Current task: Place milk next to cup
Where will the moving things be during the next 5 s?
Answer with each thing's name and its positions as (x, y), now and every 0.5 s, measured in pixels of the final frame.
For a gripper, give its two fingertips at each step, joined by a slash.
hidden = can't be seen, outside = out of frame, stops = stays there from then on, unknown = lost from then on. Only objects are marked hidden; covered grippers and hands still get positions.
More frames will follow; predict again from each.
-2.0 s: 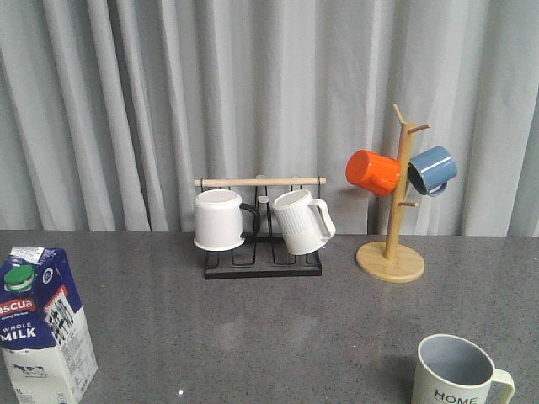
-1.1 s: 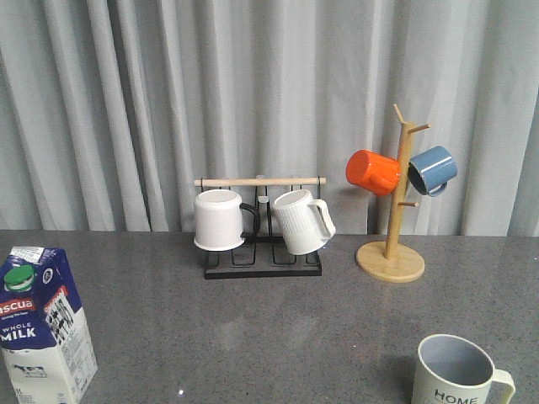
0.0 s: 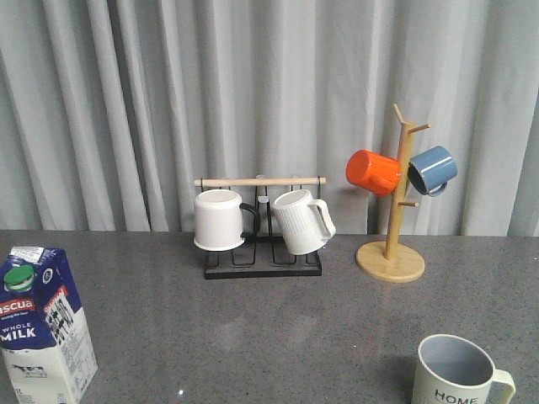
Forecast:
white HOME mug: (459, 380) (459, 380) (459, 380) (459, 380) (460, 380) (460, 380) (461, 367) (394, 349) (311, 353) (311, 364) (311, 364)
robot's right gripper: outside outside outside outside outside outside/(537, 402) (504, 382)/(507, 382) (433, 350)/(435, 349) (343, 352)/(344, 352) (343, 372)/(357, 367) (373, 366)/(399, 357)

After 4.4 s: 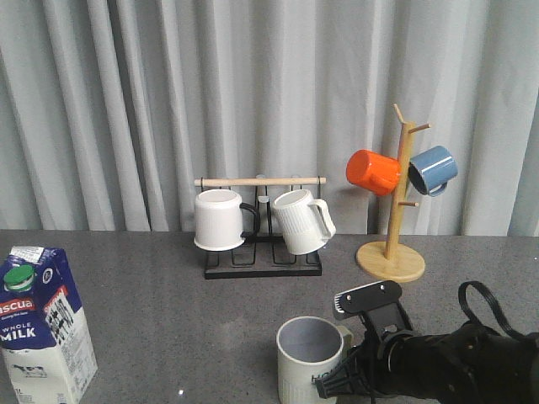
blue and white milk carton: (45, 328) (45, 328) (45, 328) (45, 328) (45, 328) (45, 328) (45, 328) (52, 324) (58, 319) (81, 292) (175, 274)
robot's left gripper: outside outside outside outside outside outside outside/(31, 256) (1, 296)/(49, 290) (19, 301)/(50, 297) (51, 267)/(77, 260) (167, 217)/(191, 214)
robot's right gripper: (343, 370)/(352, 366) (364, 366)/(389, 358) outside outside outside stops

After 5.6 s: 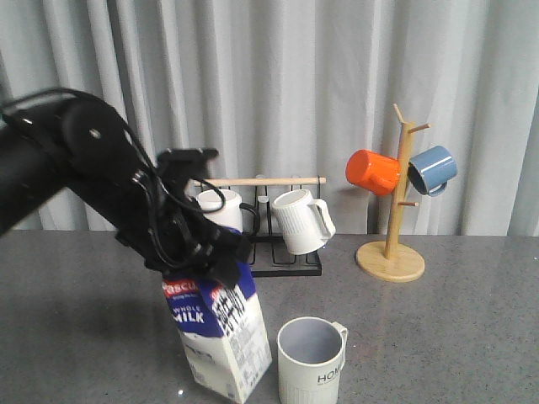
blue and white milk carton: (219, 321) (225, 330) (226, 330) (233, 333) stops
robot's left gripper: (206, 277)/(232, 281) (216, 297)/(242, 302) (216, 297)/(242, 302) (214, 297)/(247, 303) (201, 256)/(236, 261) (133, 178)/(135, 179) outside outside outside outside outside

